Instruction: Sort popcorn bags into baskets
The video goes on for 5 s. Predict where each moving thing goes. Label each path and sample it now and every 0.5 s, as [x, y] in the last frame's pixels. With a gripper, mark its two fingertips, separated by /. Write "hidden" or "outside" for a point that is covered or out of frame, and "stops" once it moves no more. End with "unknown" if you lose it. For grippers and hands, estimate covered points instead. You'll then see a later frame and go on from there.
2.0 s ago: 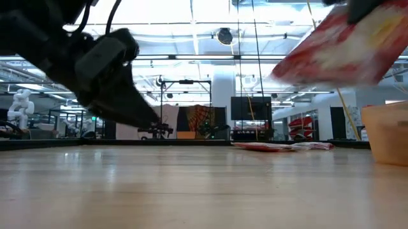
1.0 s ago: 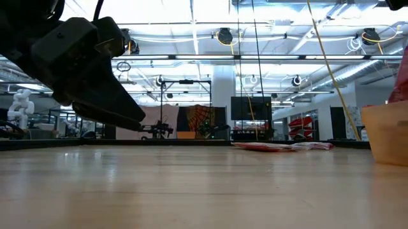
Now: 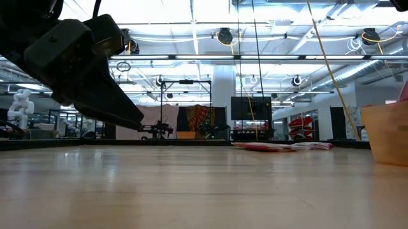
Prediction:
red popcorn bag: [269, 147] [269, 147] [269, 147] [269, 147] [269, 147] [210, 150] [193, 151] [193, 151] [201, 151] [198, 151] [199, 102]
robot's left gripper: [141, 127]/[142, 119] [148, 127]/[152, 121] [156, 129]/[163, 124] [155, 123]/[162, 111] [153, 124]/[160, 113] [151, 124]/[157, 113] [139, 140]/[143, 142] [139, 158]/[144, 163] [140, 164]/[145, 169] [141, 163]/[146, 168] [130, 115]/[130, 108]
robot's right gripper: outside outside [369, 78]/[379, 81] [269, 103]/[277, 106] [252, 141]/[260, 141] [188, 115]/[196, 124] [218, 131]/[228, 135] [222, 147]/[232, 151] [225, 157]/[241, 163] [222, 157]/[228, 160] [227, 98]/[228, 98]

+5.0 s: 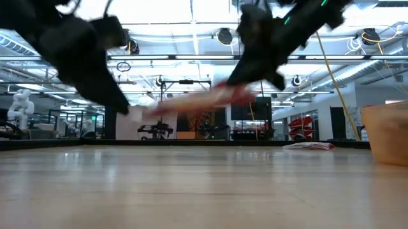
red popcorn bag: [199, 102] [320, 33] [407, 41] hidden hidden hidden hidden hidden hidden hidden hidden
robot's left gripper: [130, 115]/[130, 108] [122, 100]/[120, 88] [118, 95]/[116, 82] [111, 111]/[109, 100] [113, 109]/[111, 96] [116, 105]/[114, 89] [118, 102]/[116, 85] [119, 100]/[118, 82] stops
robot's right gripper: [227, 98]/[228, 98] [321, 37]/[321, 37] outside outside outside outside outside outside outside outside outside

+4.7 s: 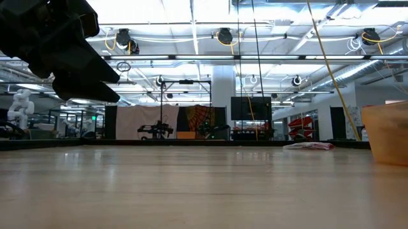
red popcorn bag: [309, 146] [309, 146] [309, 146] [309, 146] [309, 146] [304, 145] [267, 133] [208, 95] [208, 80] [200, 73] [187, 74]
robot's left gripper: [120, 99]/[118, 81] [121, 98]/[119, 81] [122, 98]/[121, 82] [126, 99]/[127, 85] [122, 99]/[120, 84] [123, 99]/[121, 85] [127, 97]/[129, 86] [144, 77]/[146, 68] [159, 53]/[157, 41] [182, 45]/[172, 27] [197, 63]/[186, 48]
robot's right gripper: outside outside [299, 98]/[300, 98] [289, 120]/[297, 119] [297, 146]/[306, 142] [303, 151]/[304, 151] [258, 132]/[258, 132] [219, 70]/[219, 70] [221, 45]/[221, 45] [209, 34]/[209, 34] [188, 35]/[188, 35]

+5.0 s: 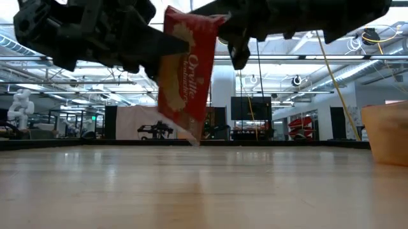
red popcorn bag: [187, 74] [159, 61] [124, 33] [127, 6] [146, 7] [161, 18] [207, 38] [227, 80] [218, 74] [180, 74] [161, 48]
robot's left gripper: [197, 63]/[186, 48] [180, 52]/[179, 51] [137, 34]/[136, 33] outside outside outside outside [162, 57]/[159, 42] [180, 70]/[176, 61] [151, 64]/[150, 63] [118, 51]/[118, 49]
robot's right gripper: [188, 35]/[188, 35] [180, 20]/[180, 23] [187, 22]/[193, 36] [175, 23]/[182, 37] [166, 29]/[173, 43] [173, 48]/[174, 50] [239, 52]/[240, 53] [268, 88]/[268, 89] [255, 84]/[254, 84] [257, 43]/[256, 52] [220, 19]/[223, 30]

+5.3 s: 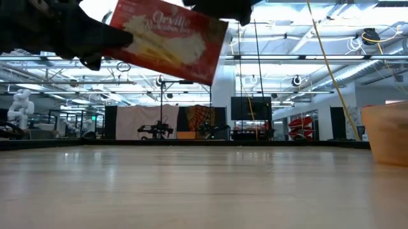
red popcorn bag: [165, 37] [172, 39] [174, 34] [243, 30] [369, 6] [406, 24] [407, 53] [407, 89] [407, 103] stops
robot's left gripper: [134, 38]/[133, 37] [137, 34]/[136, 32] [140, 29]/[139, 27] [141, 52]/[134, 39] [140, 59]/[128, 35] [136, 60]/[126, 41] [137, 61]/[128, 43] [137, 61]/[129, 43] [139, 63]/[131, 44] [146, 68]/[143, 53] [130, 29]/[125, 19]
robot's right gripper: [184, 18]/[190, 28] [194, 25]/[195, 27] [192, 35]/[196, 42] [244, 39]/[244, 39] outside outside outside outside outside [290, 13]/[286, 24] [221, 30]/[221, 30]

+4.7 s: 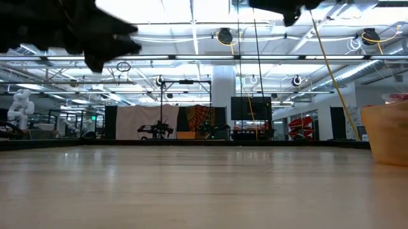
robot's left gripper: [143, 51]/[139, 35] [120, 42]/[116, 37] [99, 49]/[98, 48] [92, 51]/[92, 51] [91, 49]/[91, 48] [91, 48]/[91, 48] [92, 48]/[90, 46] [91, 61]/[90, 60] [101, 65]/[101, 65] [113, 71]/[112, 70] [105, 58]/[104, 58]
robot's right gripper: [252, 8]/[251, 13] [222, 60]/[222, 60] [265, 67]/[265, 67] [303, 64]/[303, 64] [325, 50]/[325, 50] [332, 52]/[332, 52] [321, 71]/[321, 71] stops

